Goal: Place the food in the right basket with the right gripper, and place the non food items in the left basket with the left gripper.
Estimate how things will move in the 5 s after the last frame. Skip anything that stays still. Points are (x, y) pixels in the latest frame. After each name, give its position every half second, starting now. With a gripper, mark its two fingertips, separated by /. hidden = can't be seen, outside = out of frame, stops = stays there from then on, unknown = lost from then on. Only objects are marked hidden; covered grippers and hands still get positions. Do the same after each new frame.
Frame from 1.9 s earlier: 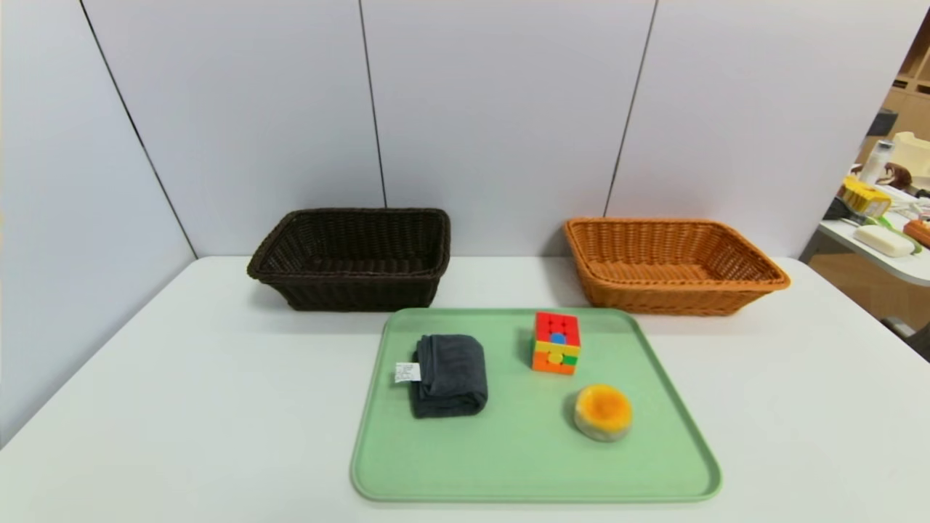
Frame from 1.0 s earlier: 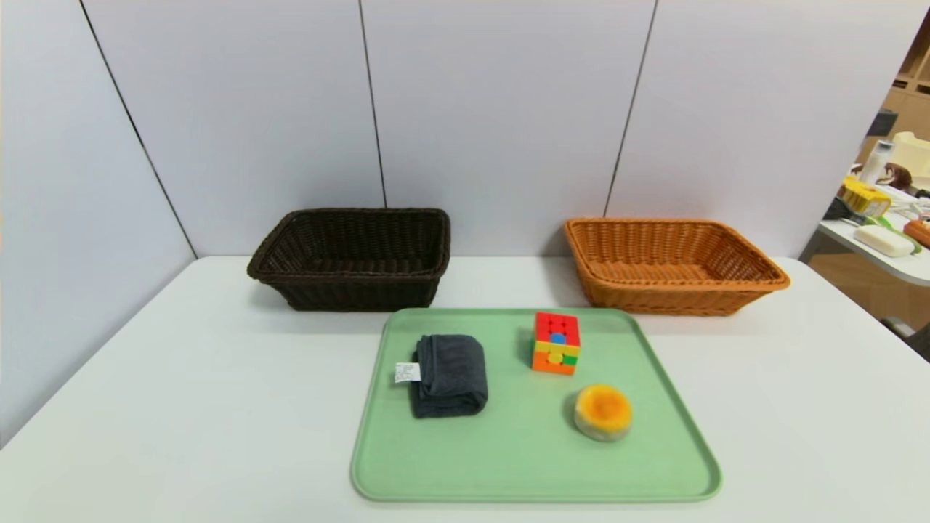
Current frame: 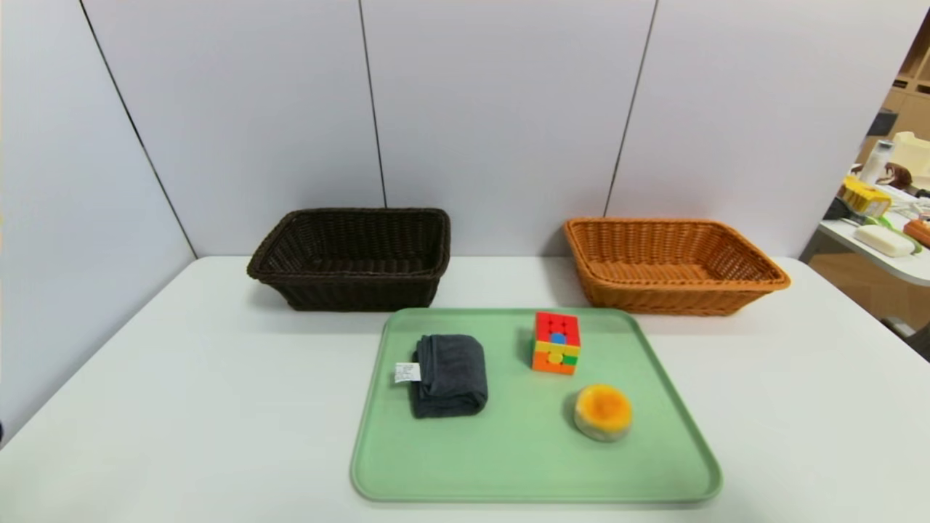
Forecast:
robot's left gripper: outside (47, 277)/(145, 287) (185, 254)/(267, 265) (218, 282)/(298, 294) (235, 290)/(314, 304) (239, 292)/(316, 308) (239, 292)/(317, 307) (240, 290)/(318, 304) stops
robot's right gripper: outside (864, 267)/outside (728, 275)/(808, 271) (697, 347)/(787, 350) (621, 394)/(711, 392) (570, 410)/(655, 402) (567, 419)/(650, 409) (571, 422)/(653, 413) (570, 425)/(651, 416) (593, 426)/(628, 421) (613, 430)/(615, 430)

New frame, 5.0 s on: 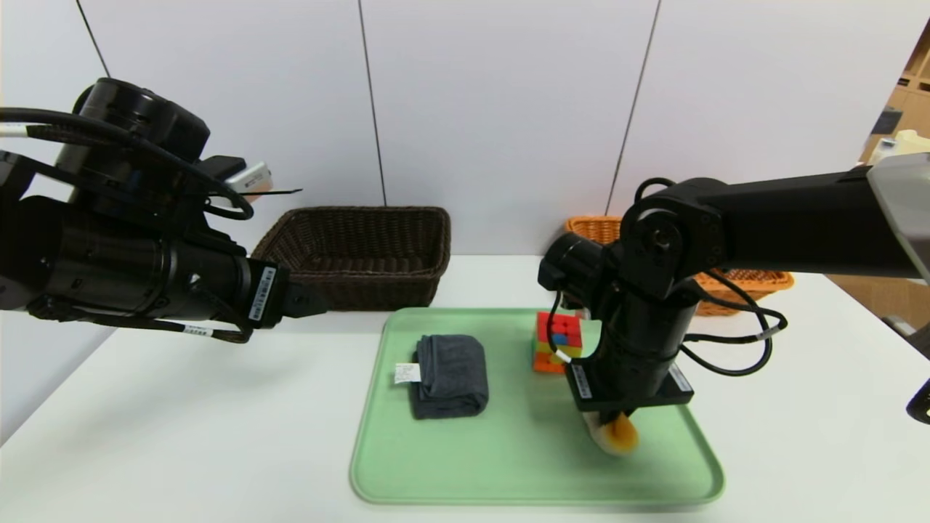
round yellow-topped bun: (610, 424) (624, 428) (619, 414) (643, 268) (679, 211) (674, 220) (669, 230) (673, 239) (678, 249) (675, 257) (676, 256)
robot's left gripper: (246, 287)/(323, 302) (244, 288)/(322, 304) (246, 291)/(324, 308) (250, 293)/(327, 311) (258, 295)/(334, 312) stops
robot's right gripper: (613, 430)/(615, 430) (629, 436)/(631, 436) (624, 427)/(627, 426) (642, 279)/(645, 279) (680, 217)/(682, 218) (687, 203)/(689, 203) (666, 232)/(668, 232) (646, 238)/(679, 239) (637, 239)/(689, 241) (633, 238)/(693, 240) (637, 243)/(701, 241)

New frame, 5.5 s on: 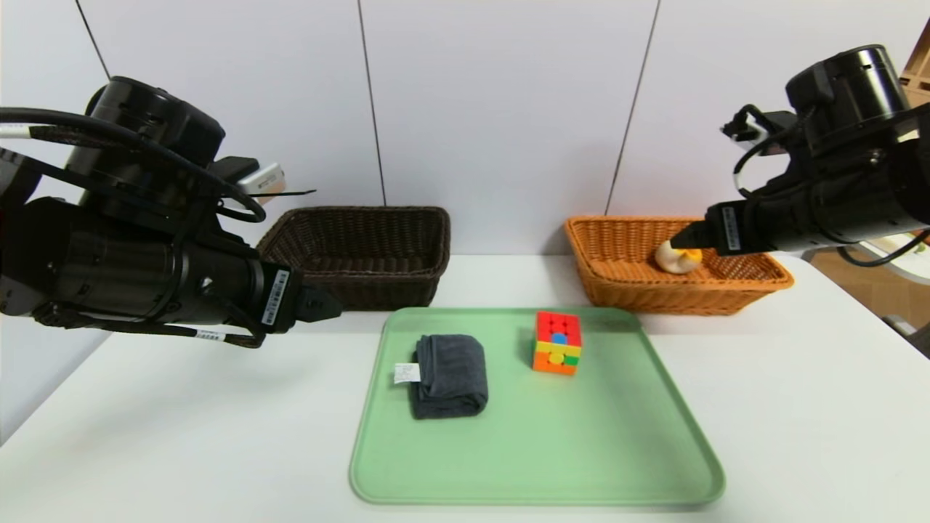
robot's left gripper: (260, 290)/(337, 306) (240, 292)/(321, 309) (234, 290)/(316, 308) (224, 293)/(308, 311) (221, 302)/(305, 322) (222, 306)/(306, 326) (278, 298)/(358, 324) (333, 318)/(414, 339) (371, 332)/(451, 347) (400, 361)/(478, 367) (409, 371)/(486, 375)
robot's right gripper: (677, 249)/(752, 238) (757, 278)/(848, 267) (796, 278)/(892, 263) (820, 321)/(916, 297) (824, 345)/(916, 316) (824, 356)/(918, 332) (833, 368)/(929, 342) (845, 382)/outside (857, 403)/outside stops

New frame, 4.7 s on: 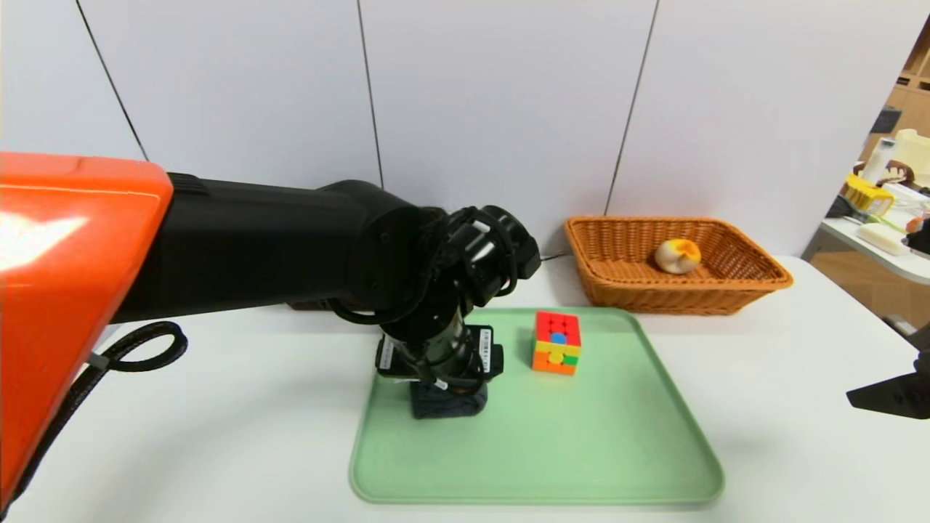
folded dark grey towel: (449, 375) (449, 375) (449, 375) (449, 375) (448, 369) (437, 328) (413, 261) (388, 206) (379, 208) (372, 223) (373, 234)
robot's left gripper: (407, 365)/(485, 368) (409, 376)/(483, 381) (408, 381)/(481, 387) (417, 381)/(478, 385) (438, 382)/(453, 383) (434, 359)/(449, 359) (404, 305)/(419, 305) (382, 240)/(396, 239) (371, 213)/(383, 212) (370, 226)/(381, 226) (359, 230)/(391, 228)
robot's right gripper: (859, 408)/outside (858, 408)/outside (856, 407)/outside (855, 407)/outside (855, 407)/outside (856, 409)/outside (863, 415)/outside (871, 425)/outside (873, 426)/outside (869, 424)/outside (854, 413)/outside

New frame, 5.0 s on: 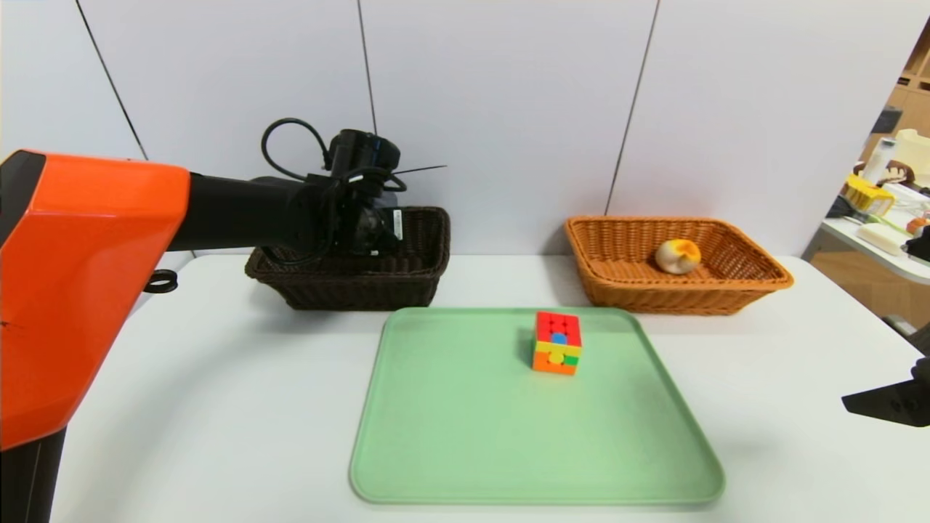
folded dark grey towel: (373, 234) (379, 256) hidden hidden hidden hidden hidden hidden hidden hidden (379, 257)
robot's left gripper: (359, 230)/(391, 228) (351, 229)/(399, 226) (347, 225)/(404, 222) (370, 225)/(434, 226) (417, 245)/(489, 257) (465, 264)/(540, 283) (492, 280)/(569, 298) (518, 304)/(595, 326) (518, 319)/(591, 343) (518, 328)/(587, 351) (499, 320)/(565, 341)
robot's right gripper: (854, 413)/outside (850, 414)/outside (833, 391)/(929, 364) (797, 339)/(891, 319) (799, 333)/(894, 313) (813, 346)/(911, 326) (817, 358)/(916, 338) (818, 371)/(915, 352) (821, 379)/(919, 359) (824, 384)/(922, 364) (821, 388)/(917, 367)

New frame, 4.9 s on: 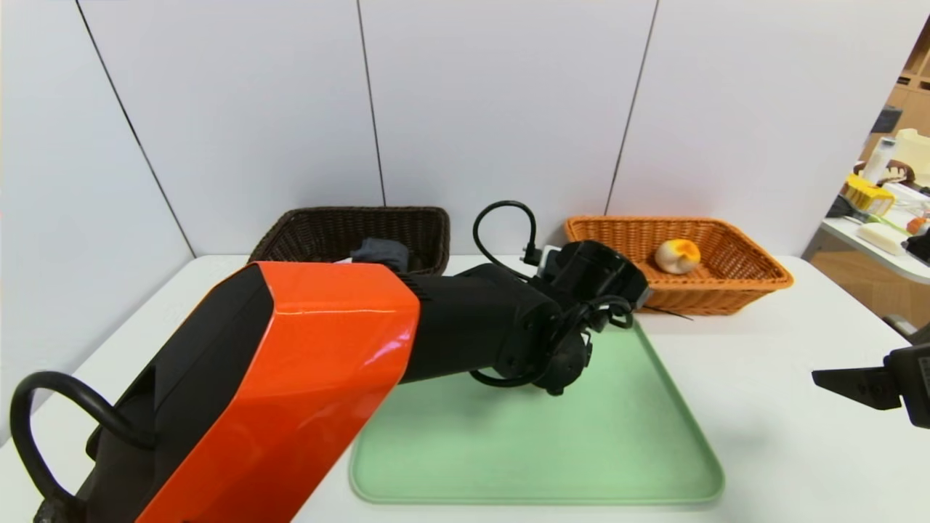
Rubik's cube: hidden hidden hidden hidden hidden (456, 231) (356, 205) (348, 220) (339, 236) (314, 261) (308, 267)
robot's left gripper: (502, 322)/(568, 343) (503, 320)/(569, 341) (504, 324)/(569, 345) (517, 328)/(554, 340) (510, 301)/(551, 311) (434, 214)/(477, 215) (338, 193)/(378, 196) (322, 210)/(359, 213) (323, 216)/(359, 220) (319, 215)/(370, 219) (303, 225)/(365, 232)
robot's right gripper: (821, 386)/(919, 366) (819, 394)/(915, 372) (818, 393)/(914, 372) (817, 395)/(913, 373) (817, 396)/(913, 374) (816, 400)/(911, 378) (812, 392)/(907, 370) (808, 393)/(901, 371) (803, 397)/(895, 374) (795, 397)/(885, 374) (781, 374)/(869, 352)

